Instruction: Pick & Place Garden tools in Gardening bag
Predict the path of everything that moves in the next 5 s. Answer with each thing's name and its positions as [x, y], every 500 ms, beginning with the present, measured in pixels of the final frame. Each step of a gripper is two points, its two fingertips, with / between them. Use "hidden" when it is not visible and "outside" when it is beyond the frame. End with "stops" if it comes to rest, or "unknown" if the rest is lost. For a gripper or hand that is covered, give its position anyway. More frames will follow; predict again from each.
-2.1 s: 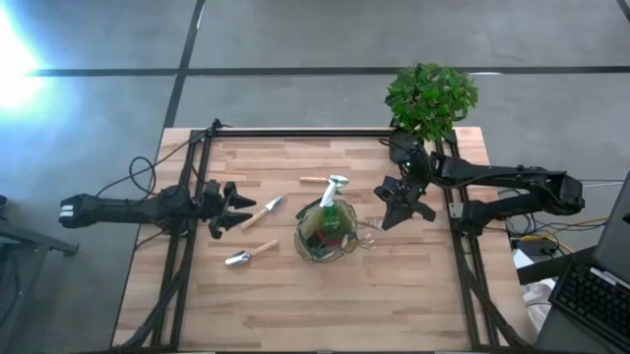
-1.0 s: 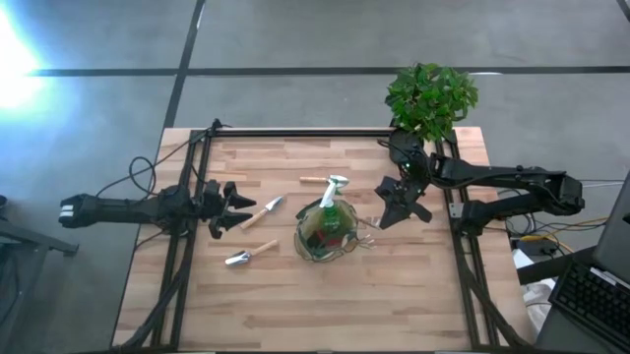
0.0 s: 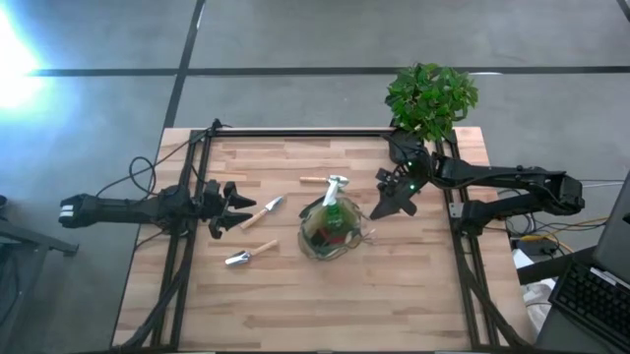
green gardening bag: [330, 229] [331, 228] [332, 227] [330, 224] [326, 215] [328, 198] [333, 188] stops
green spray bottle: [334, 210] [335, 210] [335, 210] [333, 207] [330, 198] [335, 180] [338, 173] stops
robot's right gripper: [370, 218]/[370, 218] [369, 217]/[369, 217] [369, 220]/[369, 220] [365, 220]/[365, 220] [359, 221]/[359, 221] [360, 202]/[360, 202] [360, 192]/[360, 192] [362, 188]/[362, 188] [364, 188]/[364, 187] [366, 191]/[366, 187] [372, 178]/[370, 173]

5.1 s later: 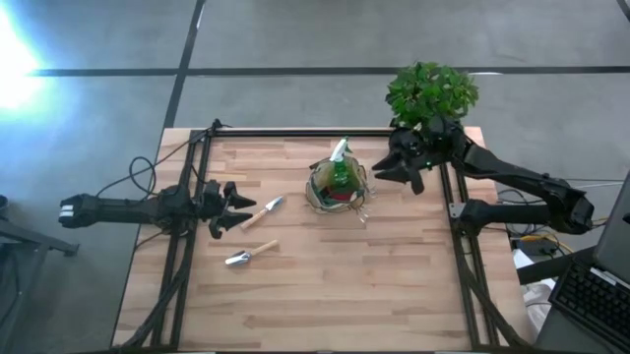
robot's right gripper: [374, 176]/[372, 170] [394, 183]/[389, 175] [409, 223]/[402, 215] [380, 233]/[378, 229] [361, 241]/[361, 240] [354, 221]/[354, 221] [340, 218]/[339, 209] [336, 209]/[335, 198] [330, 211]/[329, 202] stops

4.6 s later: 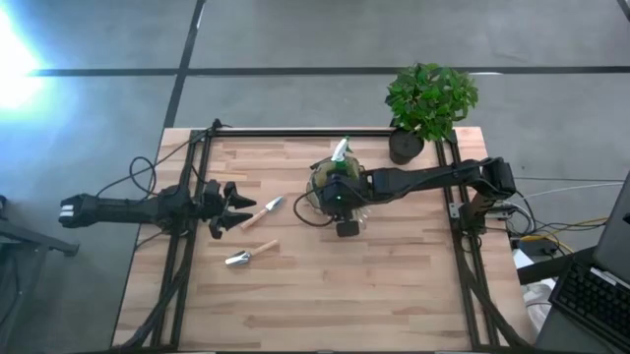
green gardening bag: [336, 185] [337, 185] [338, 185] [344, 198] [344, 215] [345, 219] [346, 222] [347, 225] stops
green spray bottle: [340, 170] [340, 170] [341, 170] [345, 184] [343, 201] [343, 204] [343, 207] stops
robot's right gripper: [327, 213]/[326, 204] [326, 211]/[325, 203] [332, 206]/[331, 204] [338, 226]/[338, 226] [345, 238]/[345, 237] [354, 246]/[354, 246] [355, 247]/[355, 247] [356, 250]/[353, 244] [357, 253]/[353, 244] [363, 258]/[358, 250] [396, 214]/[396, 213]

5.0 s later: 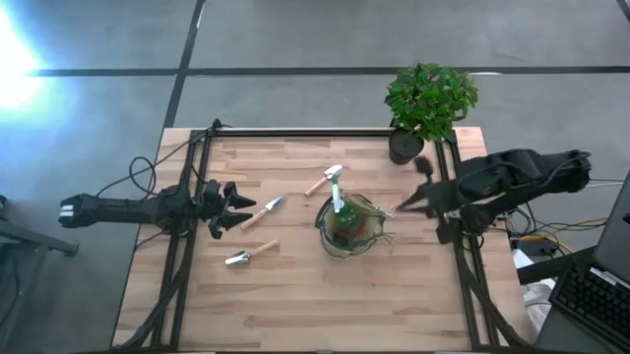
robot's left gripper: [256, 204]/[253, 216] [256, 204]/[253, 216] [256, 204]/[253, 216] [256, 205]/[253, 217] [257, 205]/[254, 217] [257, 205]/[253, 215] [254, 191]/[254, 200] [253, 187]/[255, 197] [251, 192]/[255, 203] [256, 200]/[262, 210] [258, 204]/[265, 215]
robot's right gripper: [396, 214]/[396, 213] [411, 203]/[411, 203] [431, 199]/[431, 198] [413, 209]/[413, 209] [402, 212]/[402, 212] [400, 215]/[400, 215] [400, 202]/[400, 202] stops

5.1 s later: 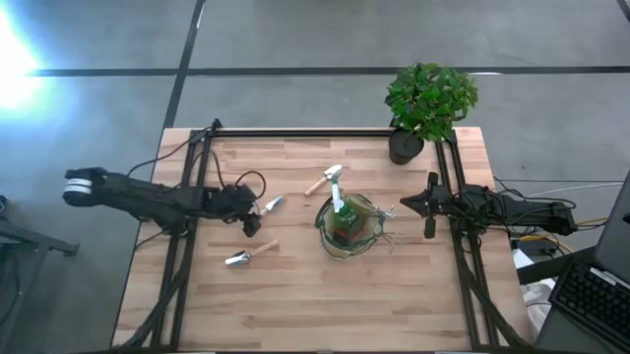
narrow trowel with wooden handle: [262, 212] [262, 212] [263, 212] [263, 212] [261, 211] [268, 206] [284, 201] [288, 215] [299, 232] [322, 239] [328, 243]
robot's left gripper: [258, 206]/[265, 216] [258, 205]/[265, 216] [262, 204]/[270, 215] [266, 204]/[274, 214] [267, 211]/[269, 214] [273, 205]/[275, 207] [293, 190]/[294, 194] [287, 210]/[287, 215] [296, 222]/[295, 228] [323, 232]/[322, 238] [324, 238]/[323, 244]

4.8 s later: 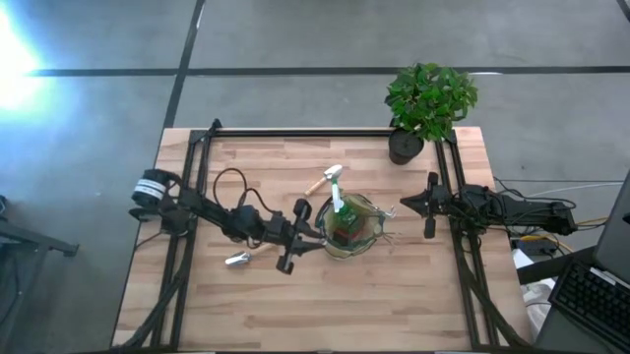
narrow trowel with wooden handle: [324, 242] [334, 245] [343, 247] [345, 250] [345, 250] stops
robot's left gripper: [323, 237]/[321, 242] [333, 239]/[332, 244] [344, 243]/[343, 248] [345, 245]/[344, 250] [346, 244]/[346, 249] [345, 242]/[347, 247] [339, 231]/[342, 235] [346, 242]/[348, 247] [349, 245]/[350, 250] [346, 248]/[348, 252] [343, 247]/[345, 251]

